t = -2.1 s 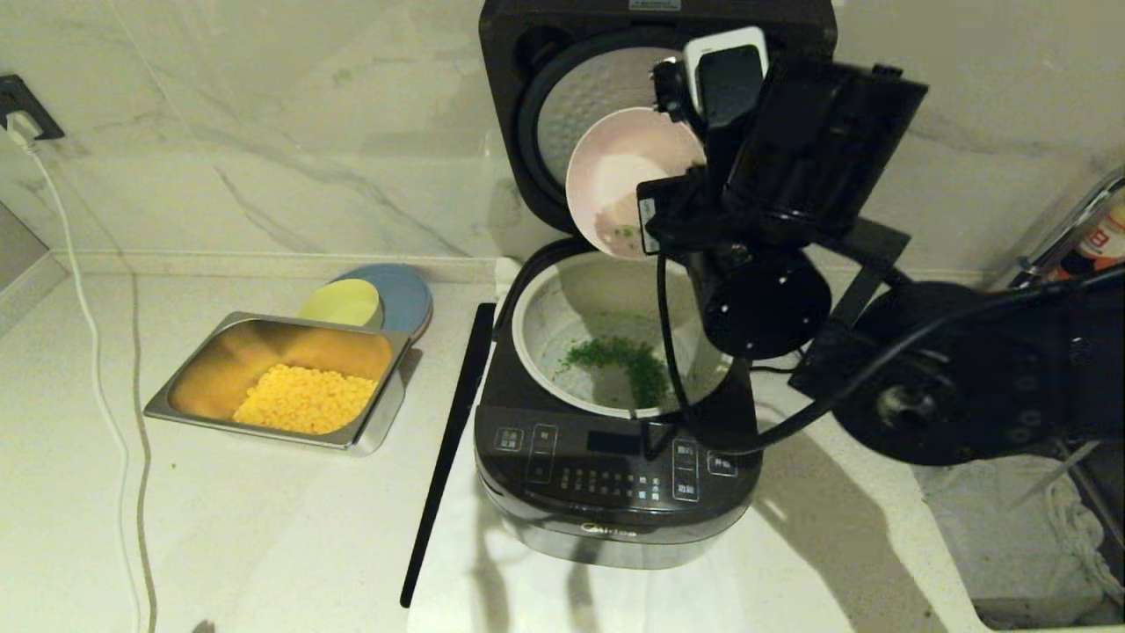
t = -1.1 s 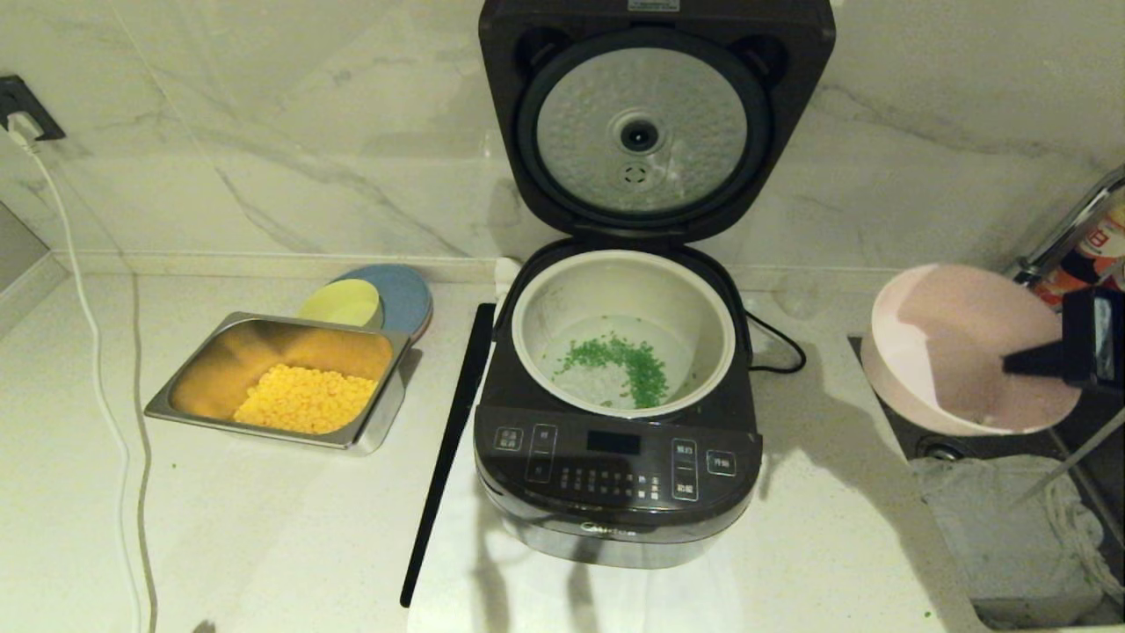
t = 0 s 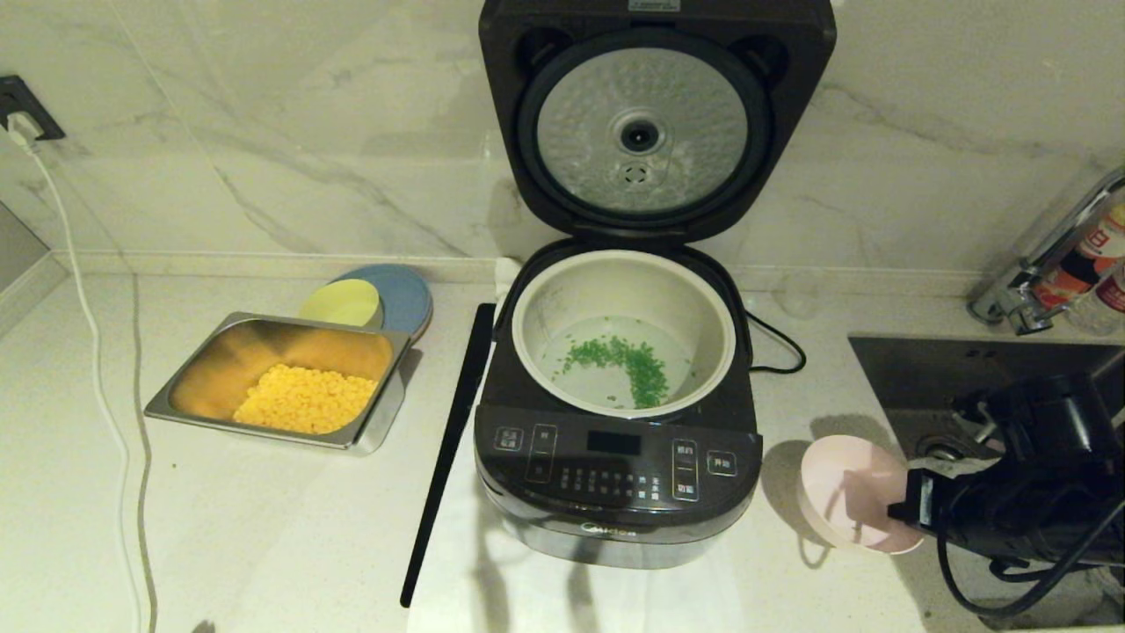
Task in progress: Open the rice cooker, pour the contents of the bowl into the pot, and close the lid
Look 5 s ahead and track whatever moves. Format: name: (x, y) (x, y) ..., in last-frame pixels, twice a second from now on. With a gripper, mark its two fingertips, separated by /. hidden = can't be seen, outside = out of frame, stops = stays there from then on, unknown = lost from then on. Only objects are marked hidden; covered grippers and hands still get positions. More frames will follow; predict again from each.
pink bowl: (865, 494) (847, 487) (841, 492) stops
robot's right gripper: (879, 500)/(883, 502) (862, 493)/(866, 495) (844, 487)/(874, 498) (860, 442)/(926, 468) (1008, 420)/(1025, 425) (1096, 421)/(1099, 422) (1111, 416)/(1114, 417) (1108, 399)/(1111, 400) (1103, 364)/(1106, 365) (1085, 353)/(1087, 354) (1073, 338)/(1076, 338)

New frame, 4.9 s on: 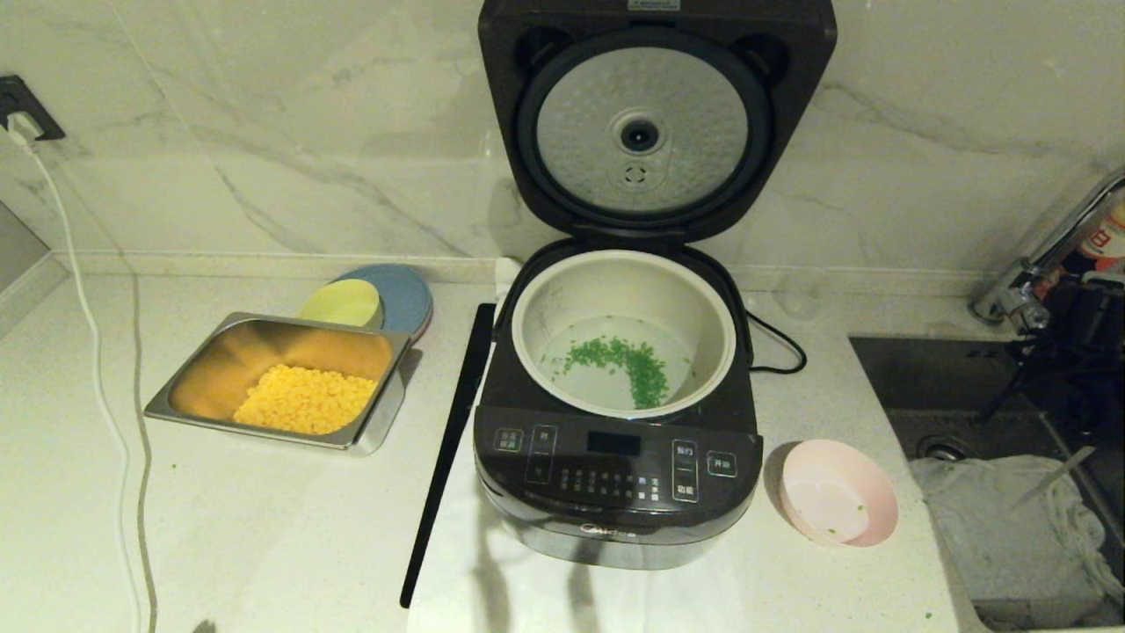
robot's right gripper: (1073, 340)/(1075, 340) (1061, 328)/(1063, 328) (1051, 322)/(1053, 323) (1047, 313)/(1049, 313) (1039, 301)/(1041, 302) (1023, 297)/(1025, 297) (1041, 276)/(1043, 276) (1038, 197)/(1040, 197) (994, 104)/(996, 104) (926, 76)/(927, 77) (890, 40)/(891, 41)

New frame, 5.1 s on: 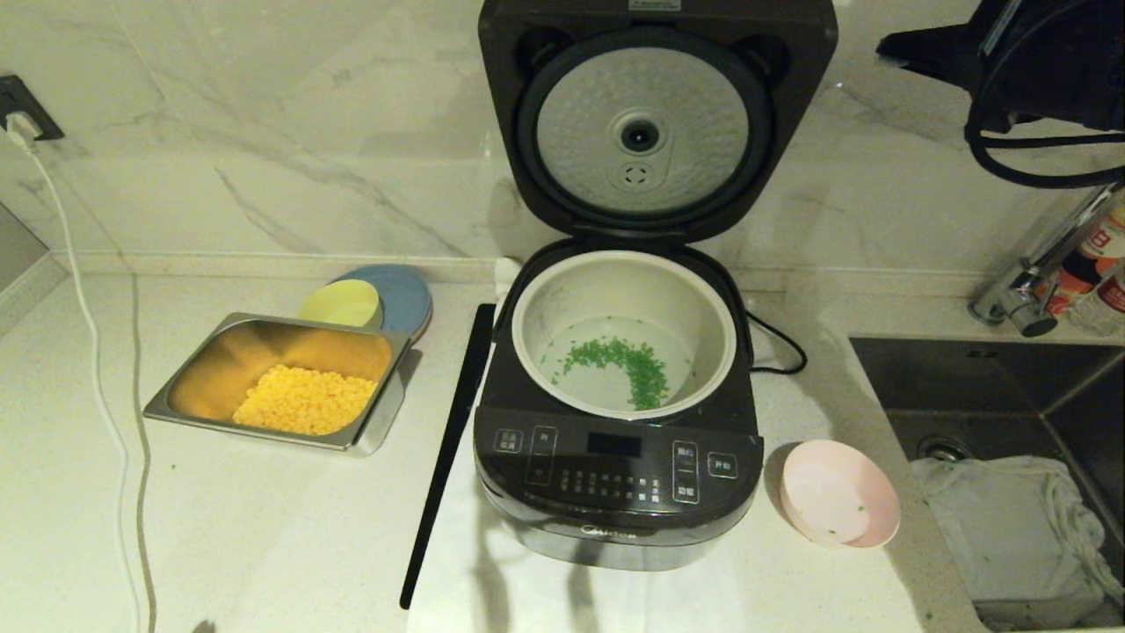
dark rice cooker lid: (650, 109) (650, 109) (650, 109) (650, 109) (650, 109) (650, 114) (641, 186) (633, 258) (625, 310) (621, 332) (621, 332)
robot's right gripper: (882, 38)/(882, 40) (834, 46)/(834, 47) (815, 41)/(816, 42) (817, 34)/(818, 35) (818, 31)/(819, 33) (805, 24)/(806, 25) (751, 61)/(752, 63) (732, 188)/(733, 190) (733, 340)/(734, 341) (716, 374)/(717, 374) (725, 352)/(726, 353)

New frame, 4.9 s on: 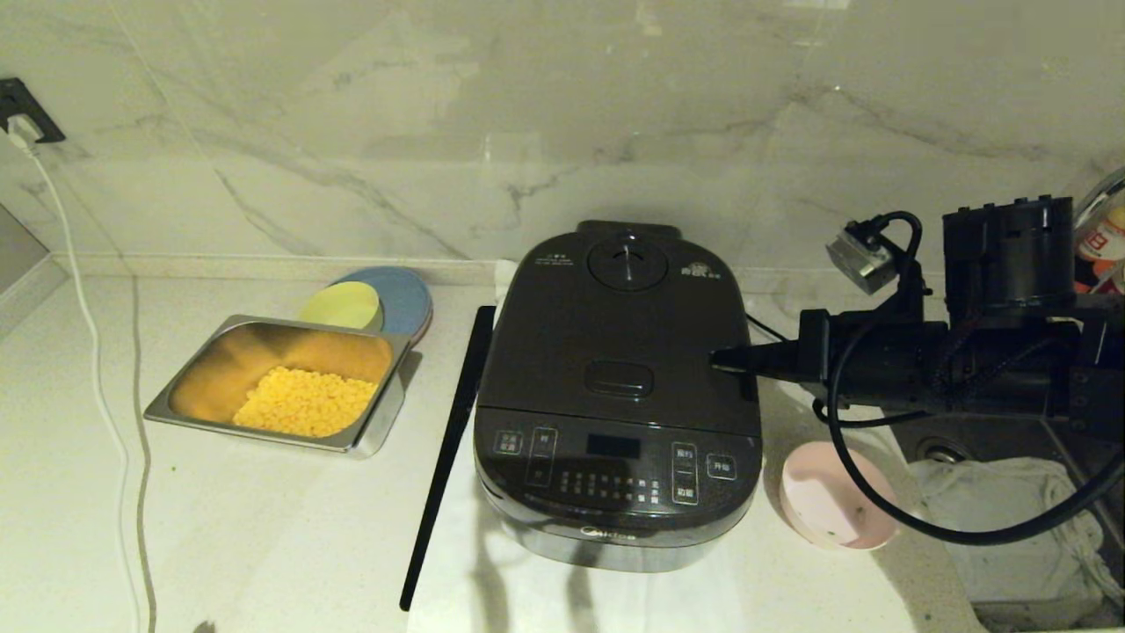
robot's right gripper: (715, 370)/(716, 371) (781, 286)/(782, 287) (804, 386)/(805, 386) (763, 443)/(765, 444) (742, 438)/(743, 439) (739, 438)/(740, 438) (736, 432)/(737, 433) (731, 432)/(732, 432) (727, 442)/(728, 442) (724, 446)/(725, 447) (722, 451)/(724, 451)

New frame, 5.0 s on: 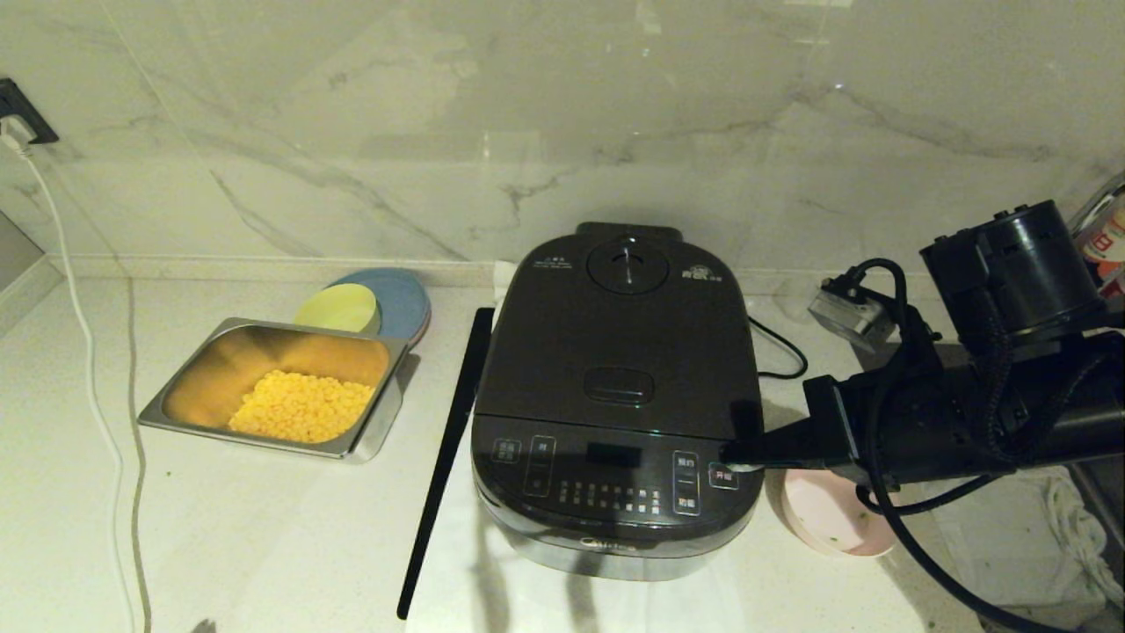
robot's right gripper: (722, 451)/(724, 451) (730, 444)/(731, 445) (748, 442)/(749, 442) (747, 448)/(748, 449) (741, 459)/(742, 459) (738, 458)/(739, 458) (745, 463)/(746, 464) (752, 460)/(754, 461) (756, 459)/(757, 460) (747, 464)/(748, 465) (739, 468)/(740, 468)

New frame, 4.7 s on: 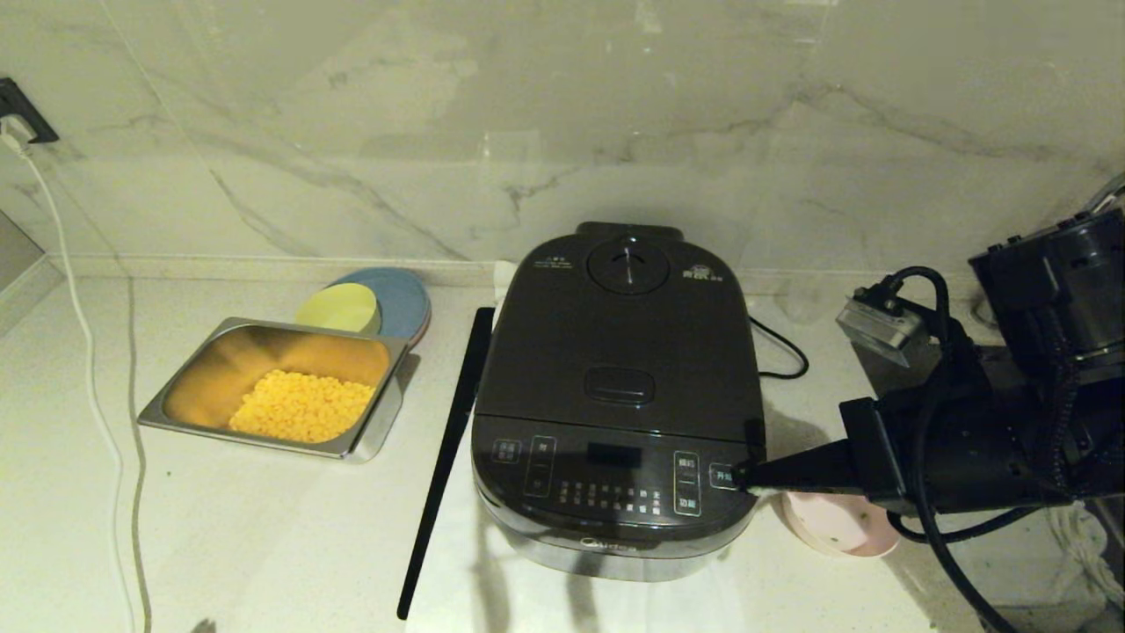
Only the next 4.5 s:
robot's right gripper: (743, 469)/(745, 469) (734, 463)/(735, 463) (732, 468)/(733, 469) (730, 459)/(731, 459) (727, 463)/(728, 463) (720, 464)/(722, 464) (718, 470)/(719, 471) (719, 474)/(721, 474) (722, 480)/(723, 481) (732, 447)/(733, 448)

